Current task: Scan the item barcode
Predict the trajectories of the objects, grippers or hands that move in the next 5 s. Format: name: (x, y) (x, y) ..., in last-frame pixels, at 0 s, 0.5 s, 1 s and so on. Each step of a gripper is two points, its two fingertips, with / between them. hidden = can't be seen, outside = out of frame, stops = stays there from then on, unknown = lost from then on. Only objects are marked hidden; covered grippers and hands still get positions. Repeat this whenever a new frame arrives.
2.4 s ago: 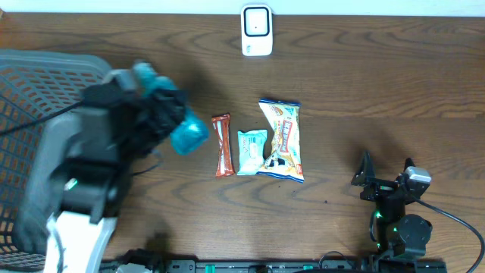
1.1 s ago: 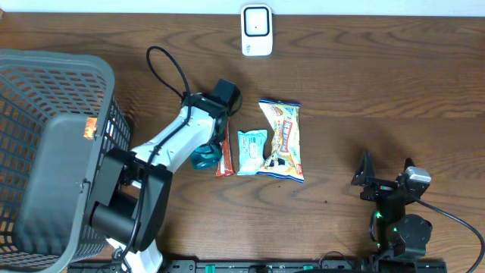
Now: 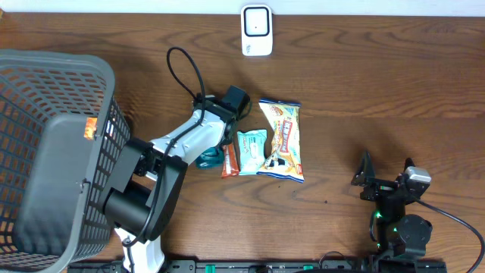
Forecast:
teal Listerine mouthwash bottle: (210, 140) (221, 143) (214, 149) stops
red snack bar: (229, 145) (240, 149) stops
robot's left gripper: (193, 137)/(213, 134) (206, 142)/(228, 139) (175, 86)/(219, 77) (14, 146)/(42, 102) (57, 153)/(71, 118) (72, 141)/(85, 113) (75, 132)/(98, 111) (90, 131)/(101, 122) (96, 127)/(97, 126) (75, 133)/(76, 132) (44, 119)/(45, 118)

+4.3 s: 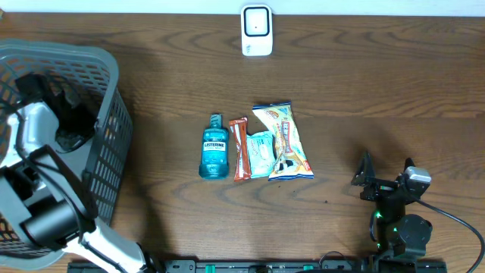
small orange and white packet: hidden hidden (119, 100) (208, 97) (291, 121) (315, 139) (328, 140) stops
robot's left gripper: (92, 134)/(93, 133) (57, 123)/(58, 122) (64, 113)/(65, 111) (208, 89)/(209, 88) (296, 119)/(298, 120) (291, 138)/(309, 142) (270, 110)/(307, 120) (189, 31)/(249, 39) (108, 27)/(173, 39) (53, 85)/(128, 91) (33, 191)/(112, 219)

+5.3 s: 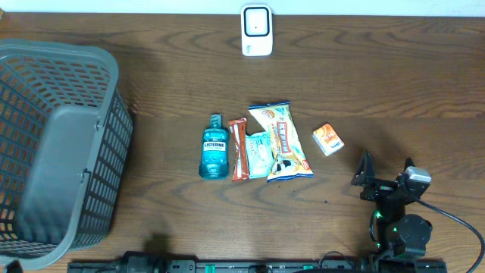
yellow snack bag with blue edges: (283, 142) (283, 142) (283, 142) (283, 142) (283, 142) (283, 142) (283, 142) (285, 141) (285, 141) (288, 165) (295, 196)
robot's left gripper: (15, 255)/outside (14, 259)/outside outside/(77, 241) (91, 162)/(141, 170) (137, 147)/(175, 155) (152, 151)/(183, 156) (154, 150)/(187, 158) (148, 157)/(185, 163) stops
robot's right gripper: (366, 151)/(406, 158) (365, 151)/(404, 158) (332, 162)/(358, 154) (324, 170)/(351, 155) (297, 147)/(331, 137) (256, 154)/(288, 139) (257, 141)/(284, 133) (276, 137)/(288, 135) (283, 137)/(283, 137) (279, 159)/(279, 159) (290, 202)/(290, 202)

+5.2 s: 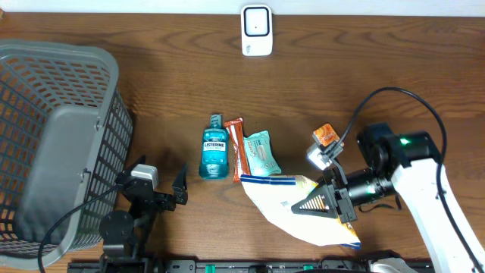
yellow snack bag with blue edges: (298, 209) (285, 172) (293, 100) (286, 58) (282, 27) (283, 27) (287, 28) (285, 28) (286, 24) (293, 21) (317, 43)
robot's right gripper: (293, 208)/(293, 208) (283, 169)/(283, 169) (296, 95)/(296, 95) (285, 53)/(285, 53) (274, 21)/(274, 21) (278, 19)/(278, 19) (283, 24)/(283, 24) (275, 21)/(275, 21) (281, 19)/(281, 19) (286, 12)/(286, 12) (299, 15)/(299, 15)

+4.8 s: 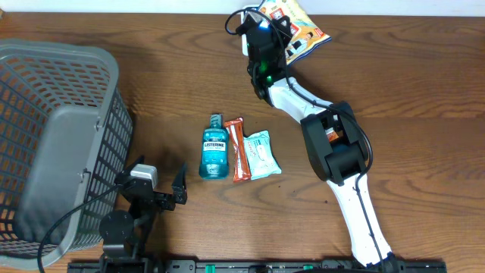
yellow snack bag with blue edges: (292, 27) (354, 67) (417, 108) (479, 149) hidden hidden (479, 149) stops
small orange and white packet: (328, 140) (328, 140) (328, 140) (328, 140) (328, 140) (328, 140) (328, 140) (328, 140) (315, 133) (292, 129) (281, 148)
robot's right gripper: (288, 17)/(288, 17) (392, 7)/(392, 7) outside (473, 89)/outside (451, 24)/outside (401, 102)/(439, 134) (317, 139)/(339, 155) (327, 140)/(340, 152) (328, 144)/(328, 144) (294, 126)/(294, 126) (285, 176)/(285, 176)

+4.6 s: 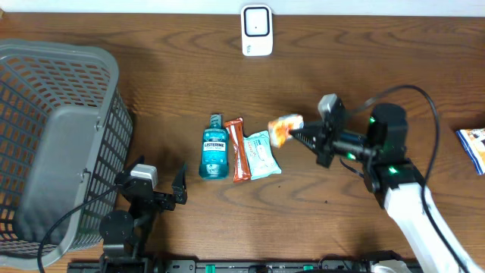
small orange and white packet: (285, 129) (280, 153) (276, 177) (269, 93) (262, 35) (257, 11) (247, 24) (312, 24) (422, 93) (466, 120) (466, 120)
robot's right gripper: (290, 132)/(290, 132) (283, 185)/(283, 185) (279, 167)/(279, 167) (274, 96)/(274, 96) (261, 35)/(261, 35) (252, 16)/(252, 16) (250, 32)/(250, 32) (330, 33)/(330, 33) (470, 105)/(472, 107) (465, 66)/outside (330, 48)/(365, 62)

